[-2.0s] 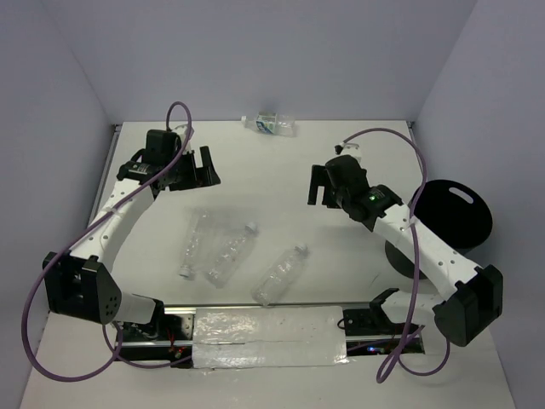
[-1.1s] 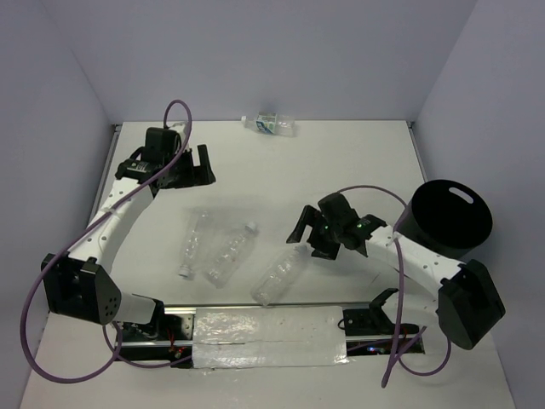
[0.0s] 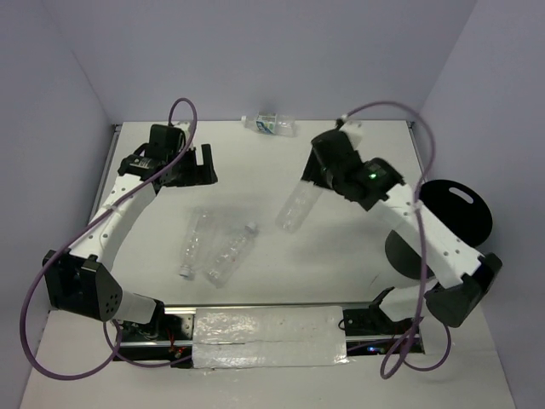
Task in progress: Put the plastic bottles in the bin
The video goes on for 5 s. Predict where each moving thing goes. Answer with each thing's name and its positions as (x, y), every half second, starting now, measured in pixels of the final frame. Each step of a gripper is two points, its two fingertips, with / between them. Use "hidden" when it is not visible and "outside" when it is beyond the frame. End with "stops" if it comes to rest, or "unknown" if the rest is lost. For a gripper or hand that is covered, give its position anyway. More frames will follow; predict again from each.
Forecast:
clear plastic bottle 1: (301, 201) hidden hidden hidden (456, 236) hidden hidden hidden hidden hidden hidden
clear plastic bottle 2: (231, 254) (231, 254) (231, 254) (231, 254) (231, 254) (232, 256) (236, 256) (263, 225) (268, 229) (285, 211) hidden
robot's left gripper: (190, 181)/(218, 179) (192, 174)/(220, 172) (195, 175)/(223, 174) (192, 179)/(220, 177) (215, 228)/(241, 233) (223, 248)/(250, 256) (232, 253)/(244, 256) (264, 225)/(276, 231) (268, 228)/(280, 233) (266, 221)/(290, 232) (216, 179)/(245, 182)
robot's right gripper: (307, 171)/(325, 176) (463, 139)/(486, 154) (479, 166)/(504, 186) (446, 143)/(485, 166) (333, 158)/(368, 164) (330, 159)/(365, 166) (317, 169)/(350, 175) (281, 177)/(306, 187) (278, 188)/(296, 196) (287, 185)/(297, 190) (410, 117)/(424, 124)

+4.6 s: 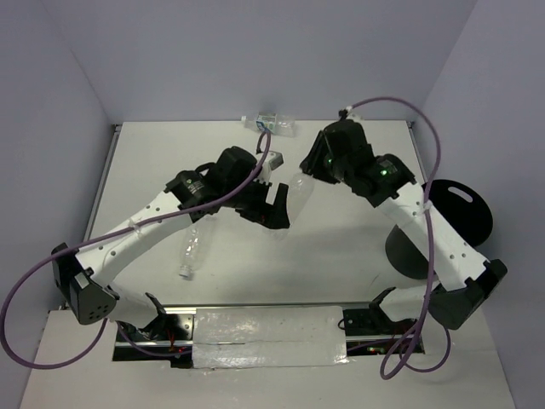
clear plastic bottle 3: (194, 244) (194, 244) (194, 244) (194, 244) (194, 244) (194, 244) (203, 234) (235, 194) (245, 194) stops
robot's left gripper: (265, 215)/(289, 226) (197, 175)/(227, 175) (191, 178)/(222, 176) (189, 183)/(220, 181) (177, 208)/(208, 205) (175, 240)/(204, 238) (196, 234)/(216, 232) (237, 191)/(253, 191) (251, 191)/(262, 191) stops
robot's right gripper: (302, 163)/(314, 167) (454, 123)/(469, 133) (491, 164)/(505, 175) (439, 170)/(472, 193) (463, 146)/(500, 175) (444, 145)/(482, 170) (436, 137)/(475, 160) (334, 150)/(364, 161) (275, 158)/(301, 167) (251, 151)/(277, 160) (236, 160)/(261, 168)

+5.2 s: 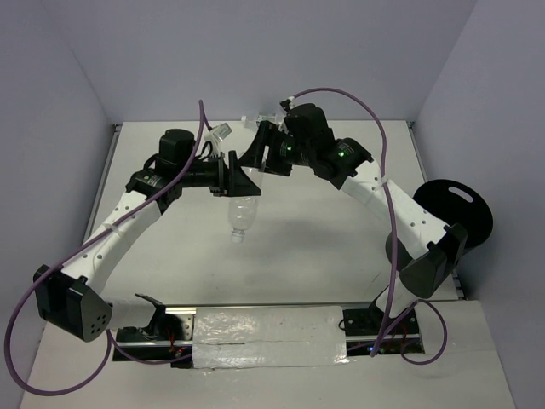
clear plastic bottle 3: (245, 194) (273, 177) (421, 189) (498, 196) hidden hidden hidden hidden hidden hidden hidden
robot's left gripper: (251, 192)/(262, 193) (243, 195)/(260, 197) (224, 180)/(245, 183) (227, 184)/(249, 185) (227, 187)/(249, 188) (232, 176)/(255, 172) (231, 177)/(255, 171) (229, 163)/(254, 151) (248, 139)/(261, 116) (258, 135)/(262, 112) (262, 136)/(263, 114)
robot's right gripper: (238, 162)/(257, 168) (267, 147)/(290, 153) (439, 125)/(469, 143) (487, 167)/(514, 191) (459, 176)/(492, 204) (454, 163)/(490, 190) (425, 156)/(463, 174) (343, 140)/(380, 145) (346, 143)/(382, 151) (356, 146)/(393, 157) (351, 147)/(388, 155)

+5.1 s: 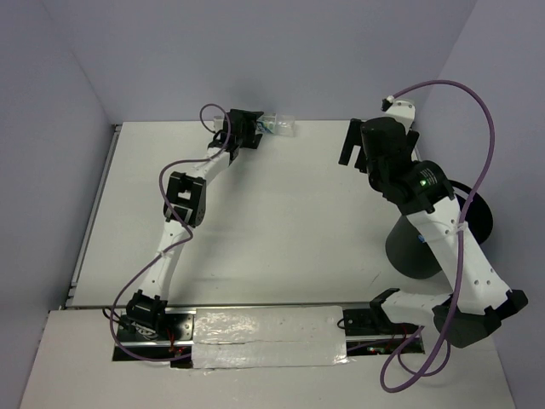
plastic bottle with blue-green label: (270, 124) (270, 124) (271, 132) (273, 159) (270, 174) (269, 183) (270, 183) (271, 186) (342, 167) hidden (473, 227)
robot's left gripper: (263, 135)/(263, 113) (263, 135)/(264, 118) (261, 140)/(264, 126) (259, 159)/(268, 147) (261, 172)/(271, 167) (261, 176)/(270, 173) (263, 176)/(270, 173) (263, 179)/(274, 175) (247, 161)/(263, 160) (235, 146)/(252, 142) (237, 150)/(254, 146)
robot's right gripper: (350, 147)/(386, 155) (350, 146)/(386, 155) (347, 148)/(383, 156) (338, 148)/(373, 155) (301, 150)/(334, 153) (272, 146)/(297, 151) (266, 150)/(288, 155) (269, 155)/(279, 157) (338, 132)/(350, 134) (499, 149)/(515, 160) (496, 179)/(509, 190)

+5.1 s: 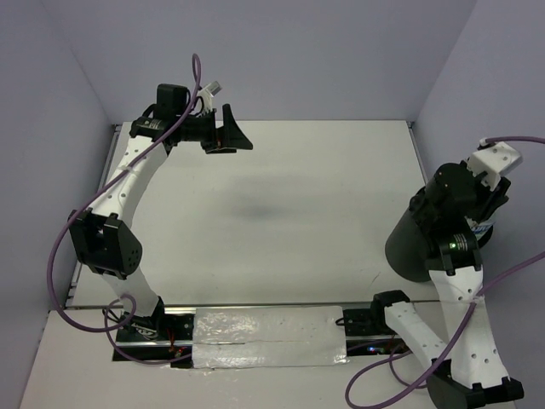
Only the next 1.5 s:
plastic bottle with blue-green label: (473, 227) (464, 229) (453, 233) (451, 233)
robot's right gripper: (493, 184)/(506, 195) (474, 185)/(502, 206) (490, 157)/(527, 187) (411, 124)/(449, 142)

